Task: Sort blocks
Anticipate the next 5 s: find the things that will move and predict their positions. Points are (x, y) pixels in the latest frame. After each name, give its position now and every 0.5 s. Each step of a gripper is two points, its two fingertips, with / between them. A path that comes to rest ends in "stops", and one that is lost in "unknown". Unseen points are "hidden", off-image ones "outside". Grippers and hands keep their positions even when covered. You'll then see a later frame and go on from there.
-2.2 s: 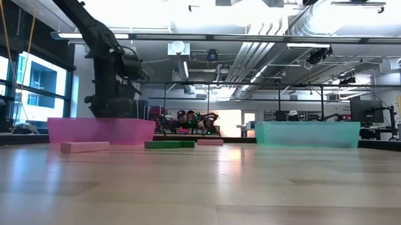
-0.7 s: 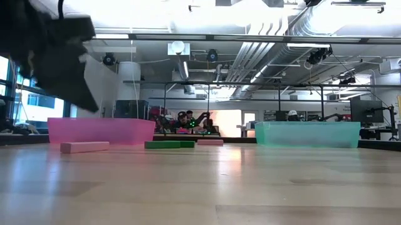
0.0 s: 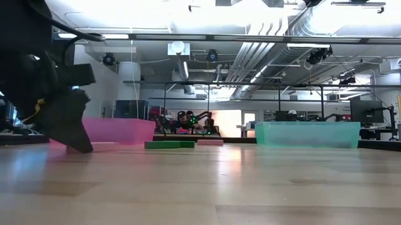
pink block: (91, 147) (114, 139) (130, 108) (146, 78) (162, 47) (233, 85) (305, 123) hidden hidden hidden hidden
robot's left gripper: (82, 152)/(90, 156) (104, 142)/(104, 144) (153, 70)/(153, 68) (161, 51)/(160, 48) (160, 54)/(159, 50) (156, 74)/(157, 68) (155, 76)/(156, 71) (155, 76)/(156, 71) (132, 104)/(137, 104) (142, 121)/(146, 124) (153, 129)/(158, 130)
robot's right gripper: outside (231, 14)/(226, 28) (186, 56)/(189, 67) (172, 20)/(173, 36) (167, 37)/(168, 42) (258, 88)/(260, 87) (299, 121)/(302, 120) (294, 121)/(302, 118) (268, 90)/(275, 90) (260, 64)/(268, 67) (268, 72)/(277, 74)

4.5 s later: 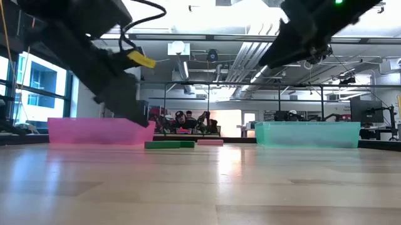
green block: (162, 144) (169, 145) (175, 146) (180, 147) (181, 149) (182, 150) (195, 145) (203, 136) (249, 128) hidden hidden
robot's left gripper: (142, 121)/(146, 124) (153, 129)/(158, 130) (158, 146)/(164, 148) (167, 145)/(168, 146) (172, 139)/(170, 141) (171, 154)/(170, 157) (179, 147)/(177, 148) (186, 137)/(184, 138) stops
robot's right gripper: (260, 64)/(268, 67) (268, 72)/(277, 74) (257, 73)/(267, 75) (256, 73)/(265, 75) (255, 72)/(265, 75) (219, 115)/(224, 114) (190, 118)/(194, 120) (198, 134)/(201, 133) (228, 139)/(228, 139) outside outside

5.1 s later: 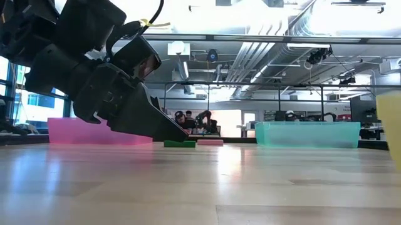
pink block: (210, 142) (210, 142) (210, 142) (210, 142) (210, 142) (210, 142) (213, 142) (235, 119) (278, 120) hidden hidden
yellow plastic bin: (392, 129) (382, 133) stops
robot's left gripper: (187, 137)/(184, 138) (187, 137)/(185, 138) (188, 135)/(186, 136) (194, 123)/(194, 117) (119, 111)/(104, 100) (98, 113)/(83, 106) (99, 111)/(86, 105) (102, 110)/(90, 104) (113, 102)/(104, 97) (133, 97)/(131, 91) (159, 102)/(161, 102)
robot's right gripper: outside outside outside/(343, 14) (232, 56)/(235, 59) (196, 97)/(201, 96) (206, 134)/(208, 131) (217, 147)/(218, 146) (243, 124)/(242, 125) (287, 116)/(287, 116) (304, 130)/(309, 129) (287, 94)/(293, 96)

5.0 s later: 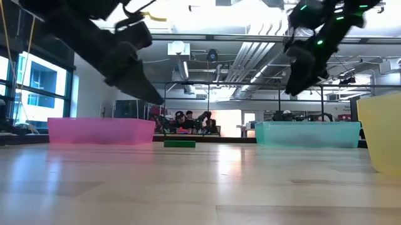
green block: (180, 144) (185, 144) (191, 144) (191, 146) (190, 148) (192, 147) (197, 144) (211, 126) (213, 106) (311, 74) hidden
robot's left gripper: (159, 102)/(161, 102) (175, 121)/(175, 122) (176, 147)/(177, 150) (180, 138)/(179, 139) (189, 143)/(187, 147) (185, 139)/(187, 142) (186, 152)/(187, 156) (198, 133)/(198, 133) (203, 105)/(203, 106) (203, 105)/(201, 105) (200, 109)/(199, 109)
robot's right gripper: (287, 94)/(293, 96) (291, 39)/(288, 53) (288, 21)/(283, 36) (273, 36)/(269, 48) (273, 37)/(269, 50) (273, 39)/(269, 51) (274, 39)/(270, 51) (267, 70)/(262, 76) (218, 96)/(219, 96) (255, 91)/(255, 91) outside

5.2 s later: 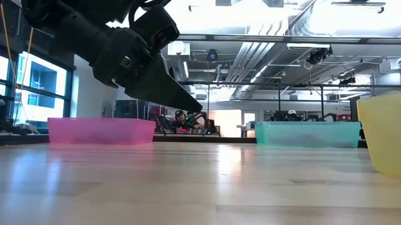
yellow plastic bin: (382, 133) (382, 133) (383, 133) (389, 133) stops
robot's left gripper: (200, 109)/(199, 108) (200, 109)/(198, 108) (192, 62)/(189, 57) (160, 23)/(158, 15) outside (113, 6)/(111, 1) (103, 26)/(103, 26) (92, 33)/(92, 33) (91, 39)/(91, 39) (81, 36)/(81, 36) (88, 43)/(88, 43)
robot's right gripper: outside outside outside outside outside/(400, 78) (309, 41)/(300, 53) (316, 19)/(306, 30) (337, 26)/(324, 38) (344, 50)/(343, 50) (343, 38)/(342, 38) (337, 51)/(337, 51)

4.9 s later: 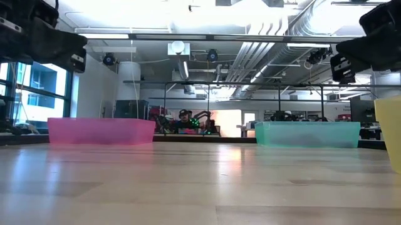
robot's left gripper: (86, 41)/(86, 41) (88, 43)/(88, 43) (83, 34)/(83, 34) (83, 36)/(83, 36) (83, 36)/(83, 36) (83, 36)/(83, 36) (83, 36)/(83, 36) (71, 28)/(71, 28) (81, 34)/(81, 34) (99, 55)/(99, 55) (98, 61)/(98, 61)
robot's right gripper: (337, 48)/(337, 48) (337, 53)/(337, 53) (337, 50)/(337, 50) (325, 57)/(325, 57) (325, 56)/(325, 56) (326, 59)/(326, 59) (323, 55)/(323, 55) (318, 62)/(318, 62) stops

